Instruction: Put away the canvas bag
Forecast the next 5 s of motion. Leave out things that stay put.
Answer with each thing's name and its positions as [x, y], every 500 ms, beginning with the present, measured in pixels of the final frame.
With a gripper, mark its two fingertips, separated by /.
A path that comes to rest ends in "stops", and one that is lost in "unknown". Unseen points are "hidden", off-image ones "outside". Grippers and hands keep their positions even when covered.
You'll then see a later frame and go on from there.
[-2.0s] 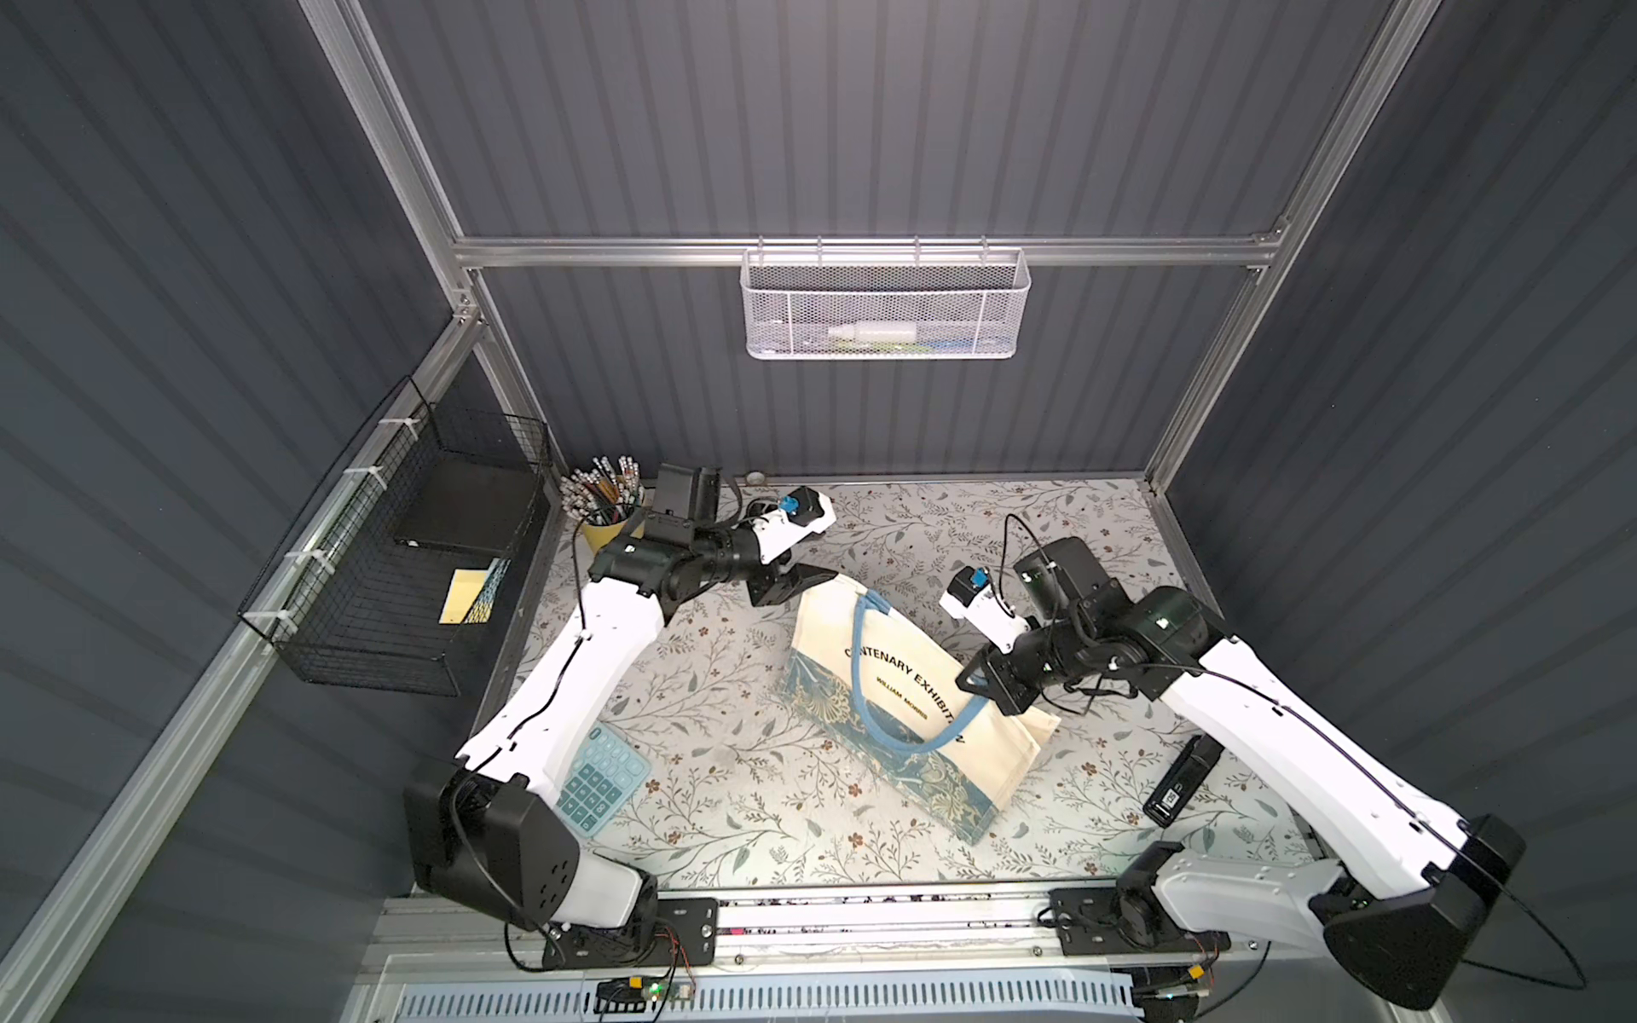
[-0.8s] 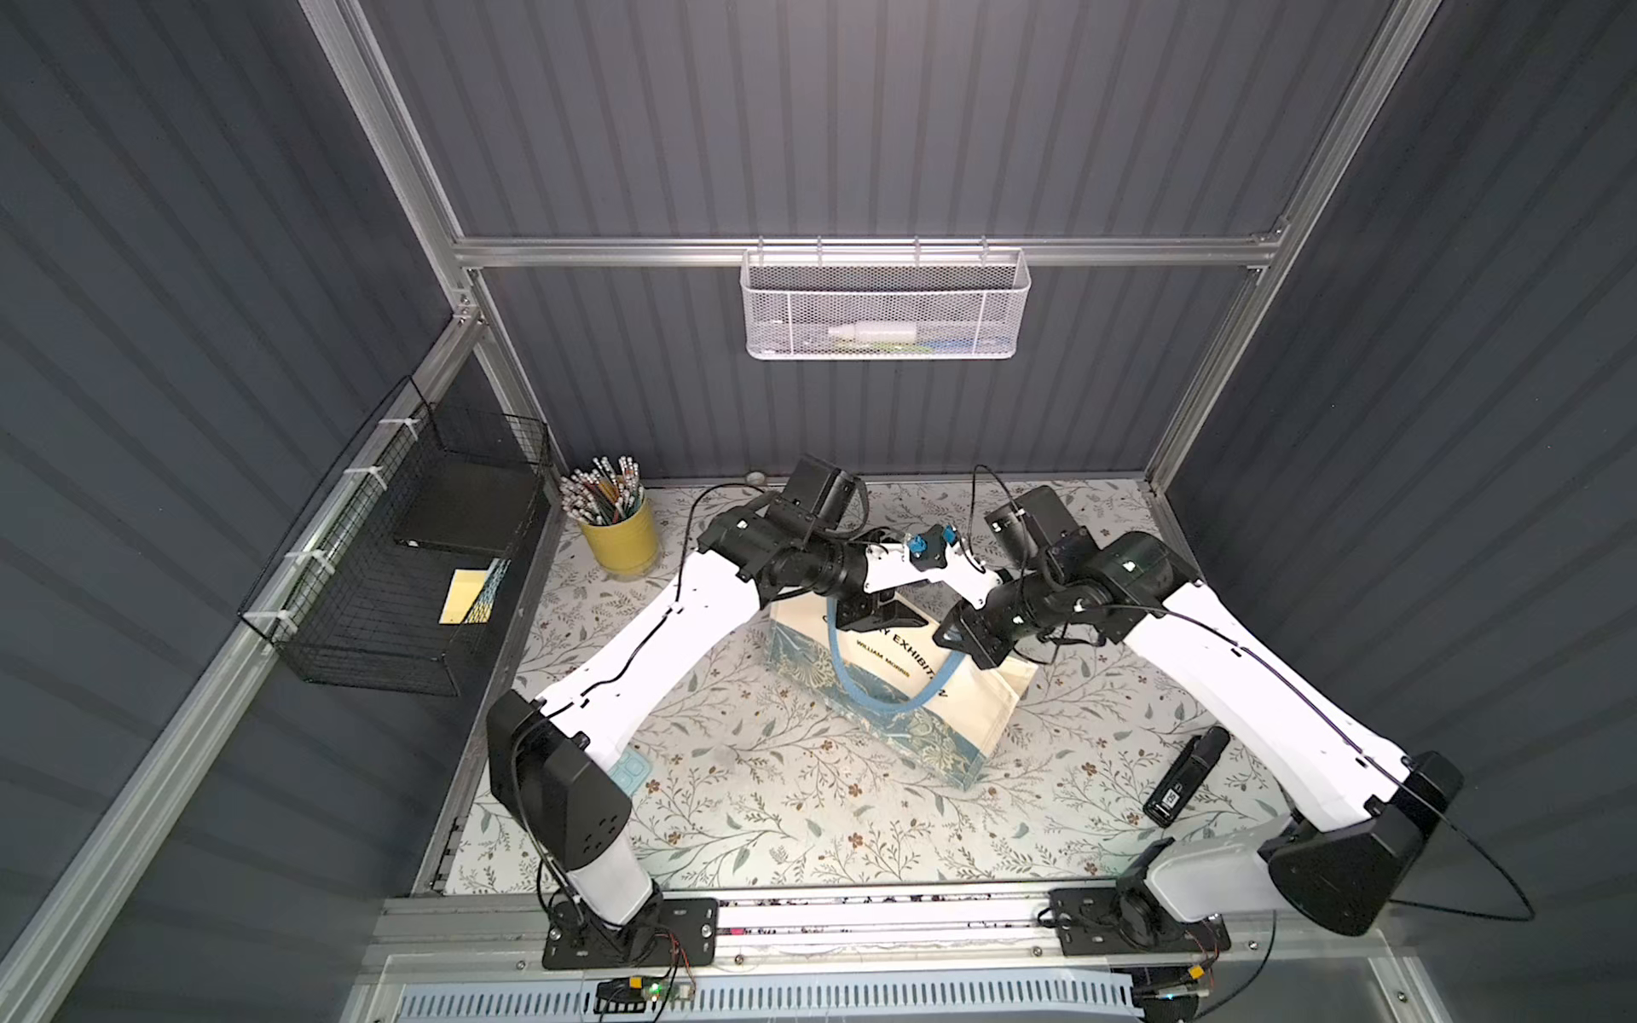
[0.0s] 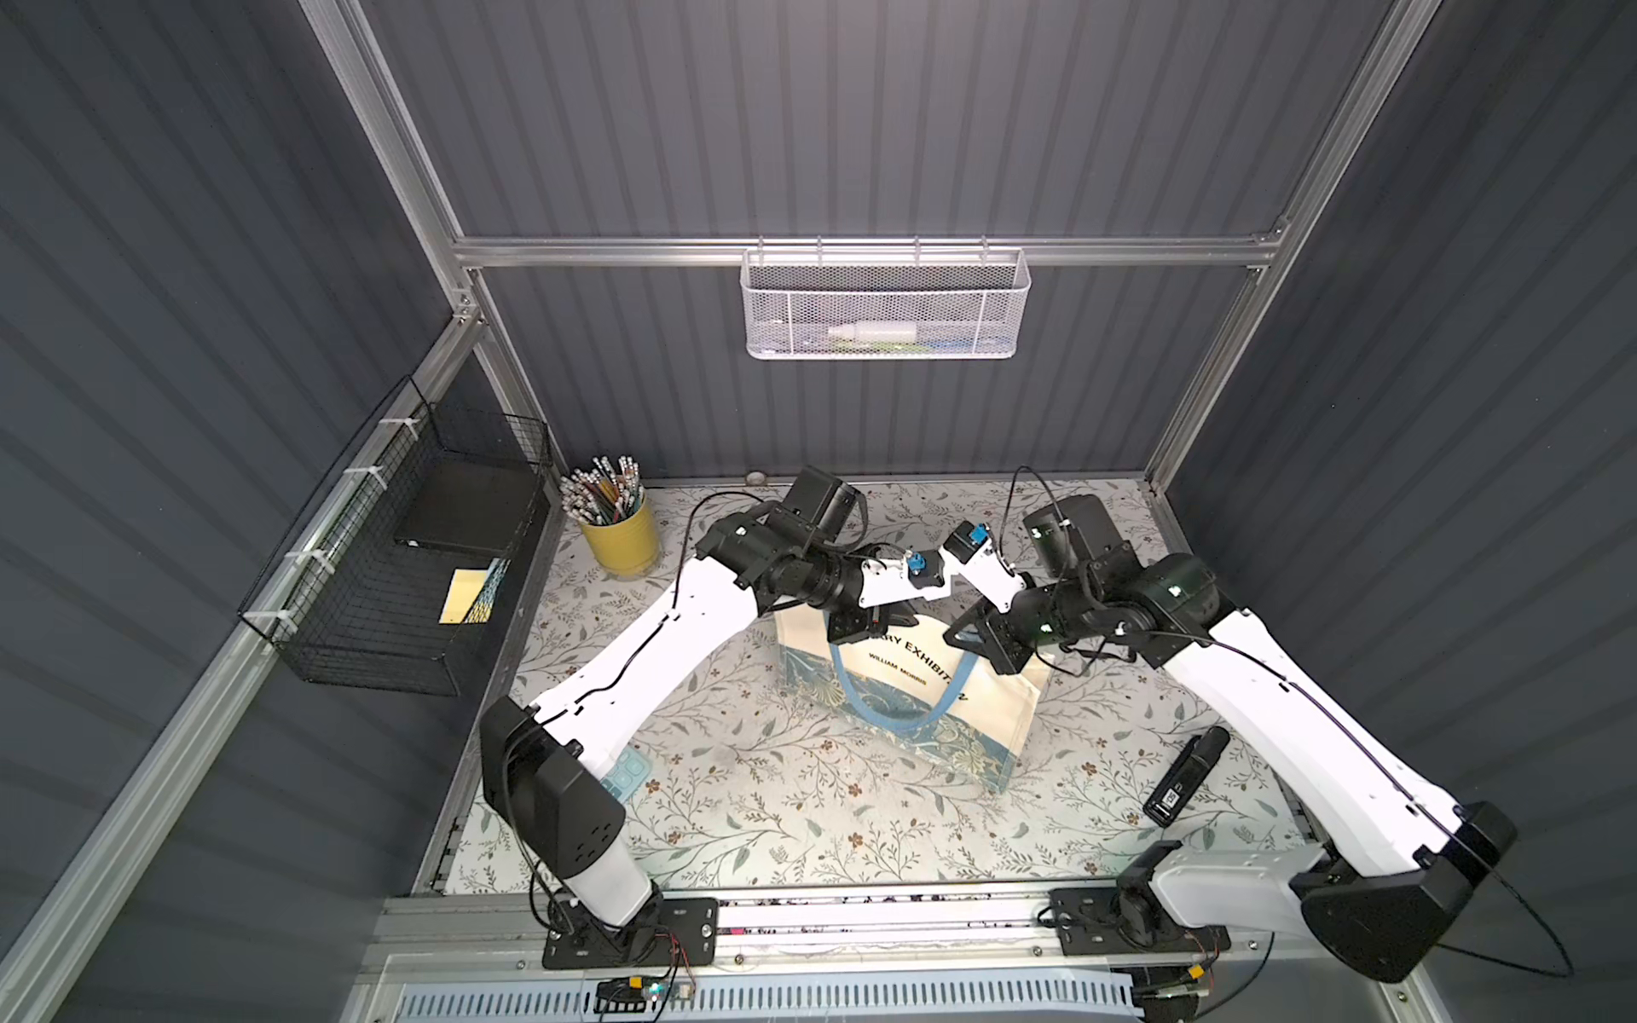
cream and blue canvas bag: [908, 685] [887, 681] [864, 637] [875, 652] [875, 665] [881, 678] [889, 668] [888, 678] [876, 675] [864, 673] [852, 662]
robot's left gripper: [911, 619]/[911, 621] [895, 634]/[895, 636] [867, 592]/[867, 594] [868, 600]/[868, 602] [867, 614]/[867, 616] [874, 608]/[874, 610] [920, 619]/[915, 649] [926, 592]/[922, 628] [939, 591]/[936, 623] [940, 616]/[940, 618] [928, 611]/[927, 614]
robot's right gripper: [946, 638]/[949, 635] [926, 626]/[958, 594] [952, 662]/[991, 627] [976, 638]/[1019, 607] [963, 654]/[988, 617] [974, 663]/[976, 659] [959, 626]/[960, 624] [950, 636]/[952, 634] [930, 652]/[931, 649] [930, 632]/[931, 629] [927, 670]/[939, 646]

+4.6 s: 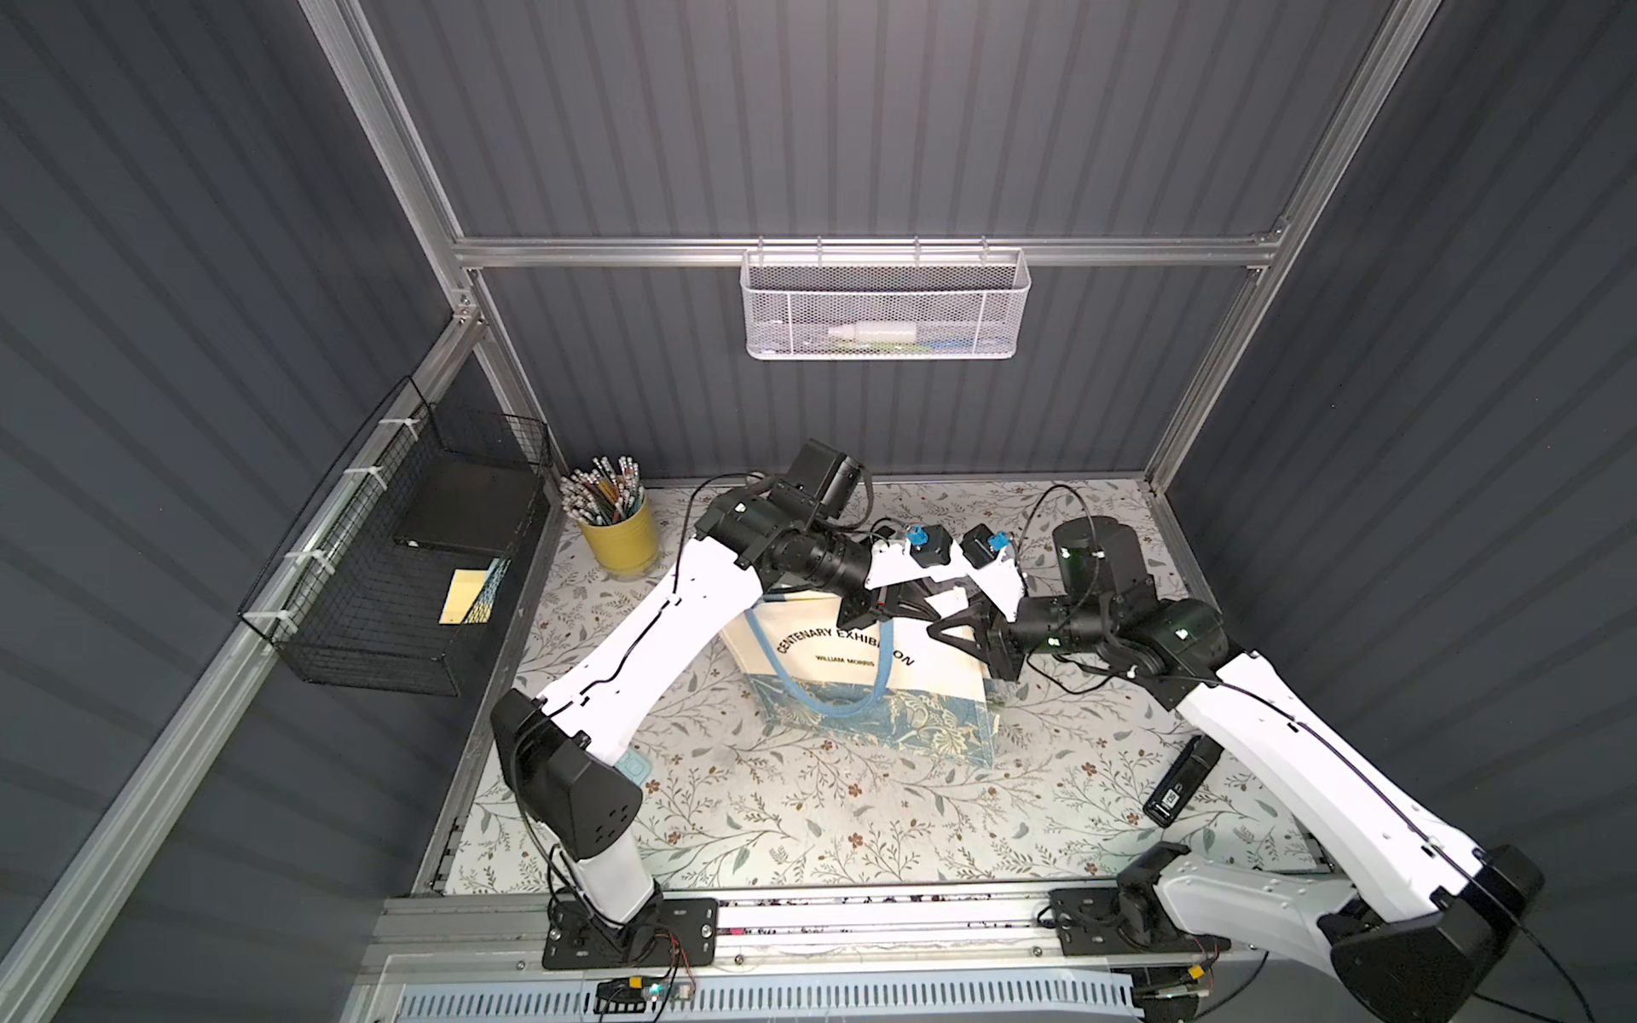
cream and blue canvas bag: [862, 670] [850, 661] [843, 653] [837, 633] [830, 611] [835, 591] [840, 607] [836, 622] [836, 632] [847, 638] [836, 629]
robot's left gripper: [939, 615]/[938, 618] [923, 608]/[923, 611] [917, 591]/[916, 594] [911, 568]/[911, 572] [903, 544]/[903, 547] [897, 531]/[898, 535] [904, 527]/[905, 530] [910, 551]/[911, 554] [915, 539]/[917, 546] [923, 561]/[925, 566] [914, 563]/[916, 567]
robot's right gripper: [929, 631]/[930, 628] [931, 677]/[942, 656] [931, 695]/[941, 676] [928, 705]/[939, 686] [917, 708]/[928, 690] [913, 678]/[914, 676] [912, 705]/[912, 704] [907, 692]/[908, 691] [939, 647]/[940, 648] [952, 672]/[953, 673] [953, 682]/[954, 683]

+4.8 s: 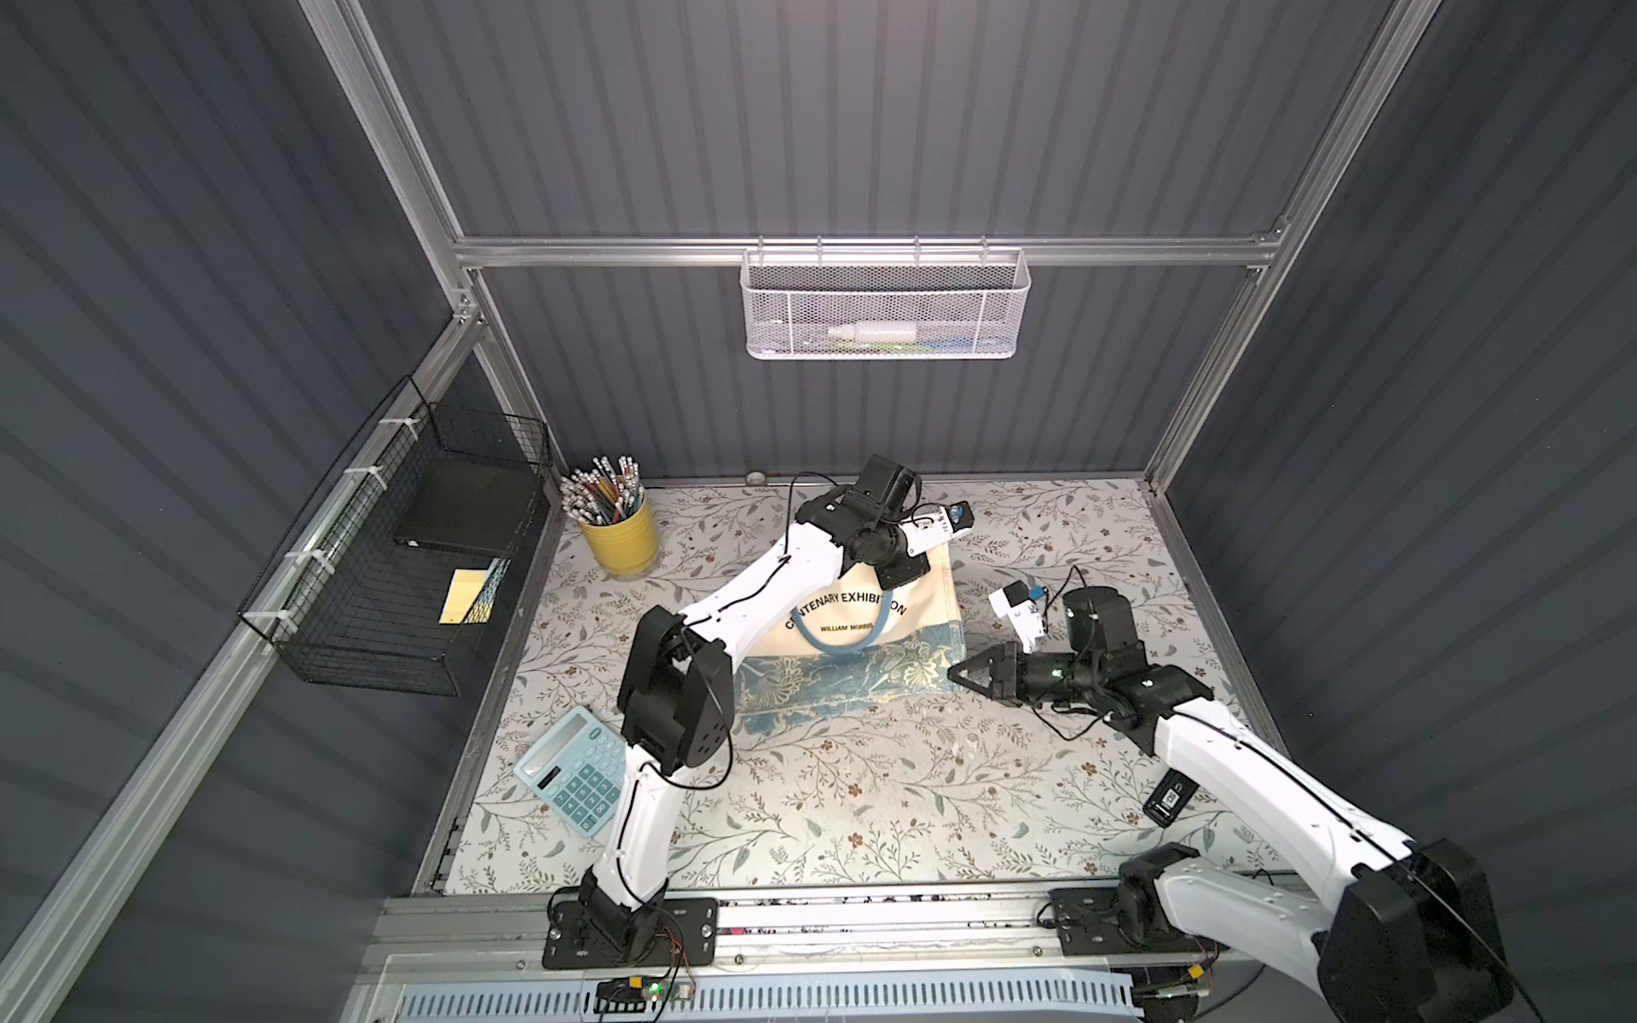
cream and blue canvas bag: [847, 637] [821, 618] [795, 599] [823, 570] [841, 613] [856, 648] [870, 674] [885, 701] [871, 696] [857, 691] [854, 696]
robot's left gripper: [915, 552]/[917, 556] [911, 550]/[913, 554] [875, 506]/[877, 509] [907, 481]/[909, 485] [960, 556]/[961, 561] [986, 600]/[987, 605] [970, 614]/[971, 618] [981, 652]/[981, 657] [964, 626]/[964, 631] [948, 611]/[949, 614] [938, 619]/[939, 622]
robot's right gripper: [950, 677]/[952, 677] [959, 675]/[961, 676] [953, 659]/[971, 666] [946, 635]/[956, 641] [929, 625]/[935, 633] [939, 626]/[945, 636] [1013, 585]/[1020, 592] [941, 578]/[945, 583] [929, 654]/[931, 659] [934, 656]/[935, 659] [973, 629]/[978, 632]

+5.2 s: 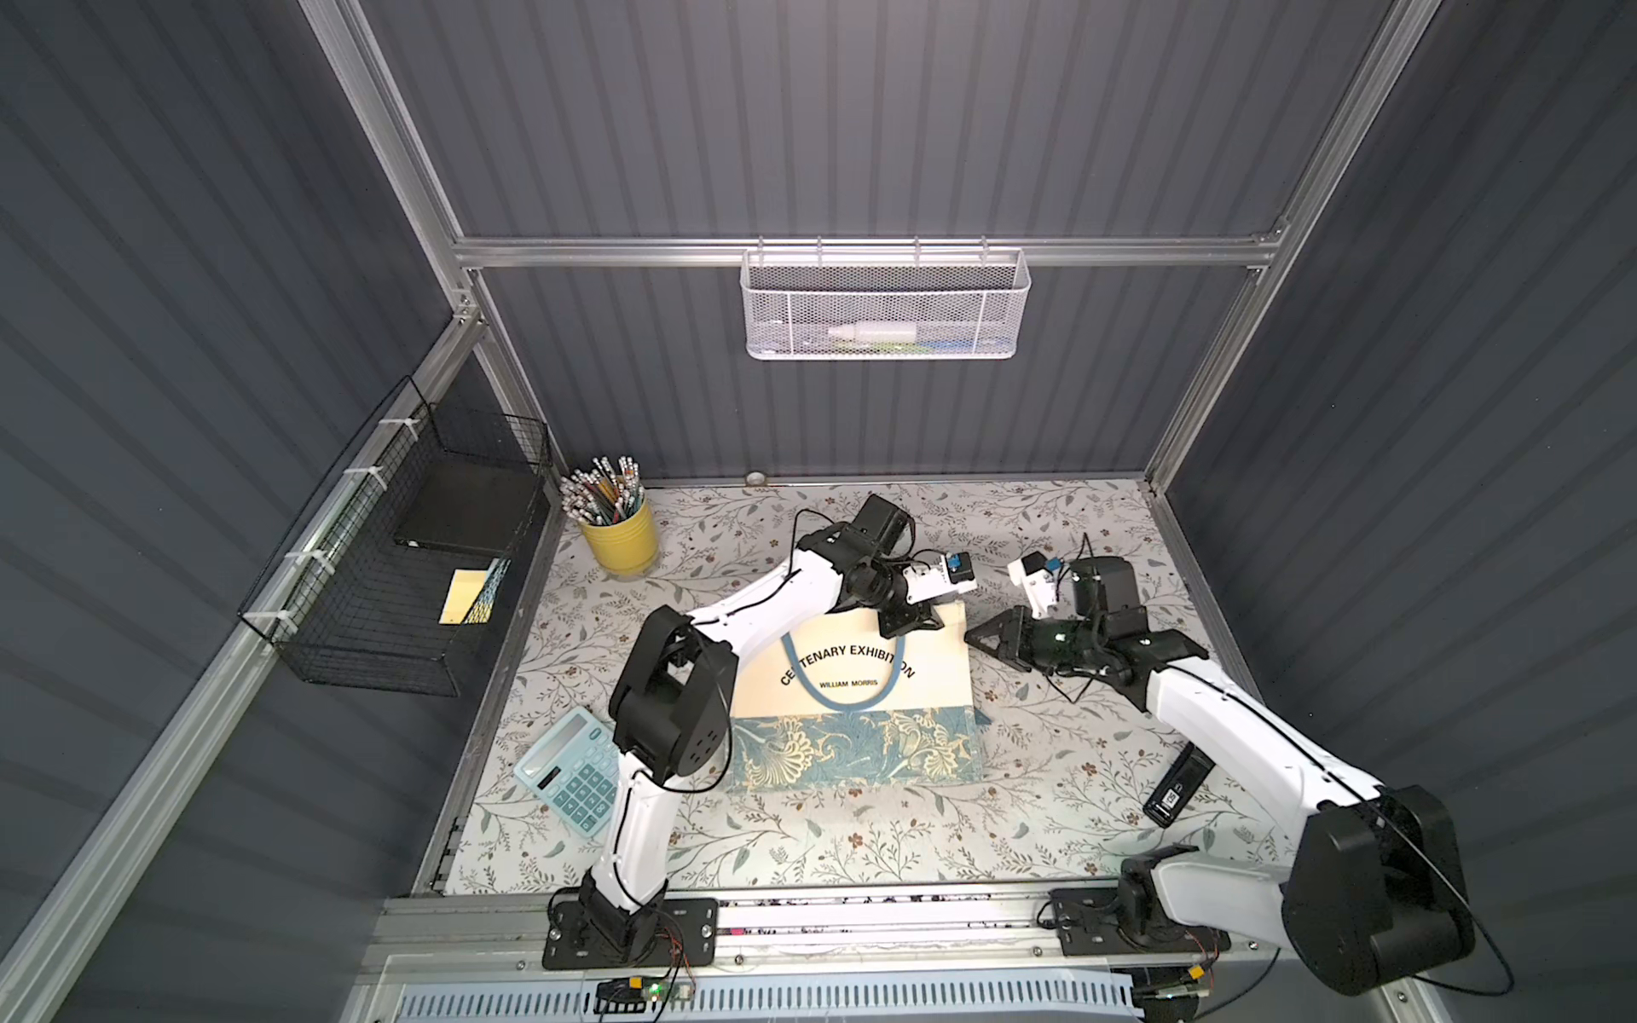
robot's left gripper: [938, 612]/[940, 626] [930, 589]/[937, 609] [877, 501]/[896, 521] [856, 569]/[873, 588] [861, 626]/[876, 644] [852, 635]/[869, 648] [842, 664]/[851, 669] [828, 672]/[835, 676] [824, 672]/[832, 676] [825, 668]/[833, 672] [819, 645]/[828, 649]
robot's right gripper: [965, 638]/[969, 640] [938, 694]/[942, 697] [921, 664]/[927, 668] [916, 668]/[924, 671] [939, 732]/[950, 736] [897, 651]/[908, 657] [873, 648]/[886, 656] [863, 641]/[877, 649] [859, 630]/[873, 634] [892, 660]/[894, 661] [898, 624]/[901, 625]

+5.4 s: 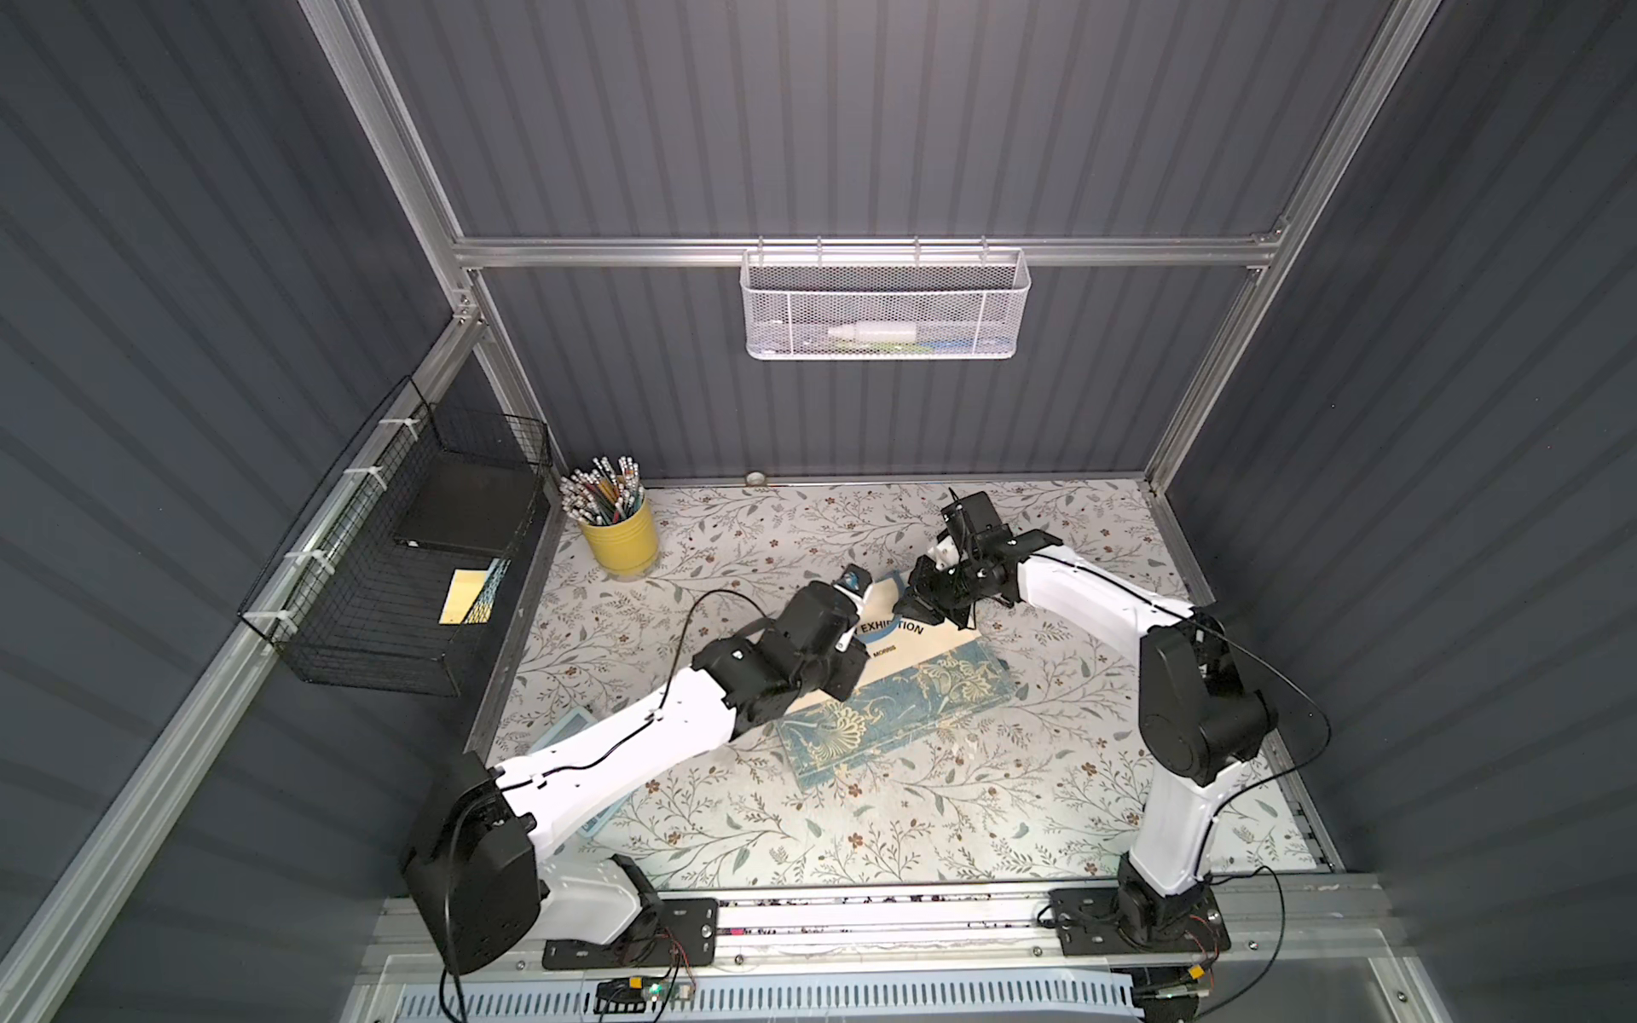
robot's left gripper: [845, 642]/[854, 647] [836, 655]/[846, 663] [868, 678]/[877, 689] [865, 661]/[878, 675] [870, 602]/[884, 616] [863, 587]/[876, 598] [838, 601]/[852, 610] [837, 637]/[849, 647] [852, 658]/[862, 666] [858, 676]/[869, 688] [877, 663]/[889, 676]
robot's right gripper: [894, 611]/[896, 612] [889, 634]/[891, 636] [895, 629]/[897, 631] [895, 632]/[903, 642] [932, 648]/[949, 664] [948, 636]/[965, 651] [931, 647]/[949, 656] [937, 660]/[950, 666] [929, 640]/[931, 640] [921, 613]/[922, 614] [915, 612]/[916, 613]

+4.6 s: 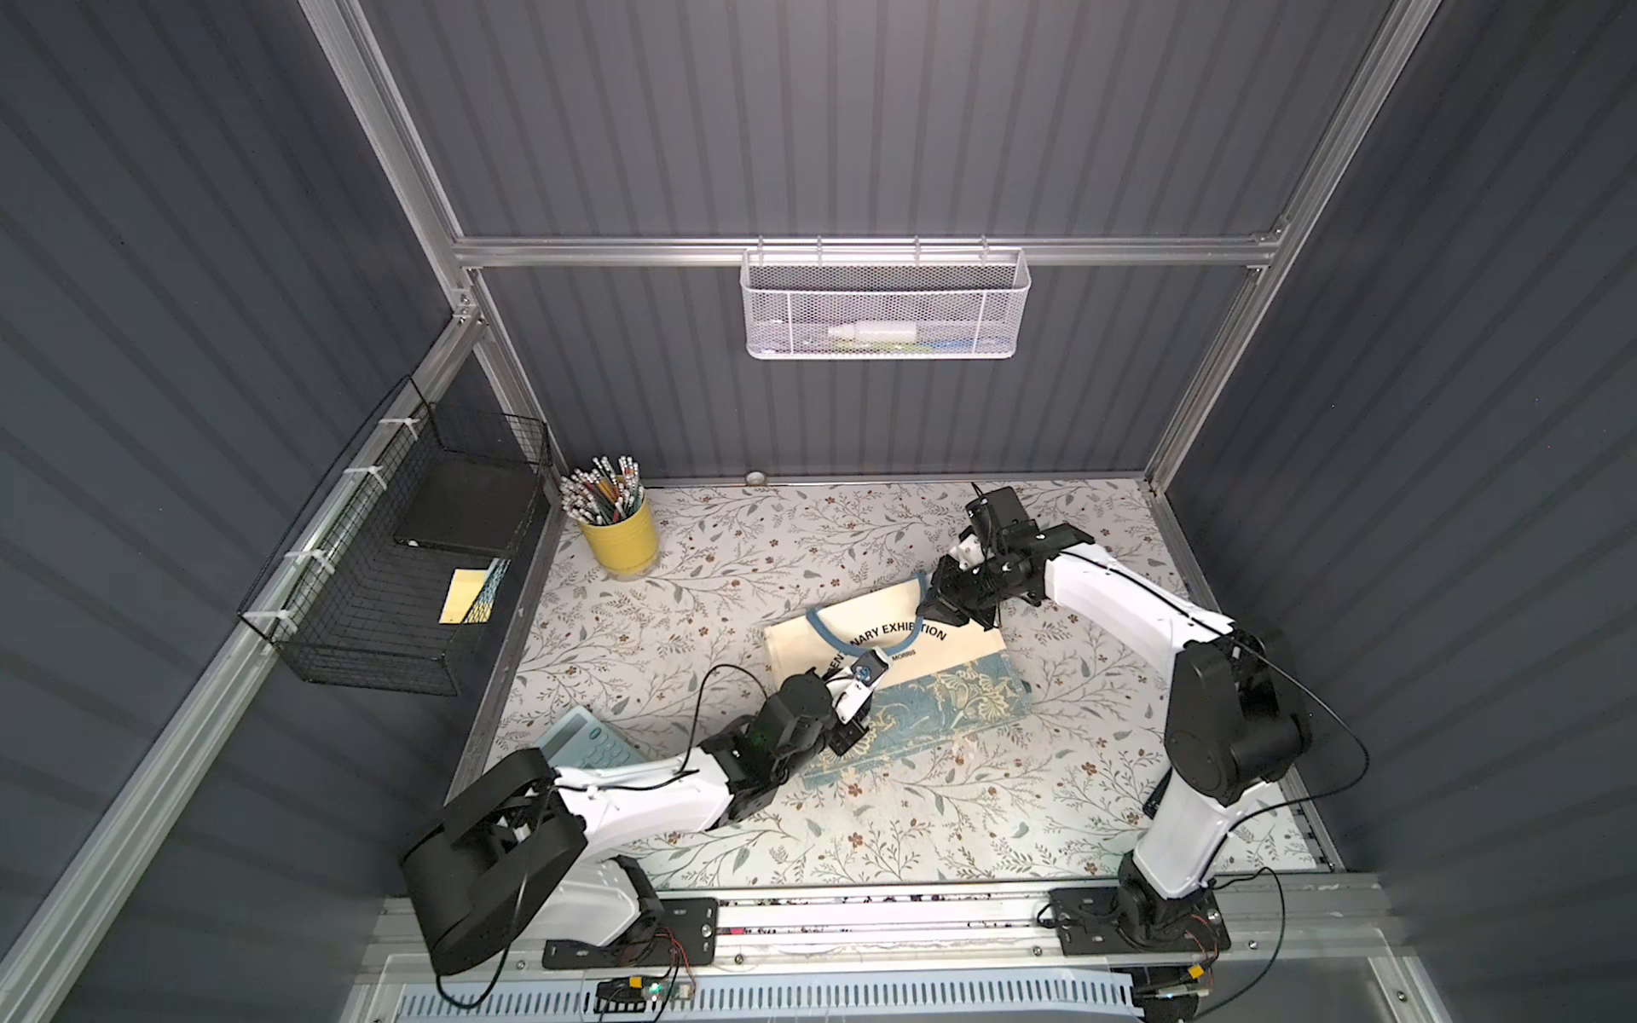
cream and blue canvas bag: [895, 678] [893, 679] [899, 694] [898, 696] [898, 696] [859, 703] [859, 703] [868, 686] [890, 643] stops
robot's left gripper: [860, 671]/[873, 684] [879, 648]/[892, 661] [889, 614]/[903, 627] [887, 549]/[902, 561] [859, 562]/[872, 571] [893, 631]/[904, 637] [855, 702]/[857, 702] [851, 723]/[853, 723] [869, 658]/[870, 658] stops
robot's right gripper: [918, 613]/[919, 614] [915, 614]/[917, 615] [918, 592]/[939, 610] [948, 650]/[969, 663] [945, 670]/[966, 680] [902, 686]/[919, 703] [895, 630]/[912, 643] [904, 691]/[924, 702] [910, 668]/[928, 681] [921, 641]/[938, 655] [907, 622]/[921, 632]

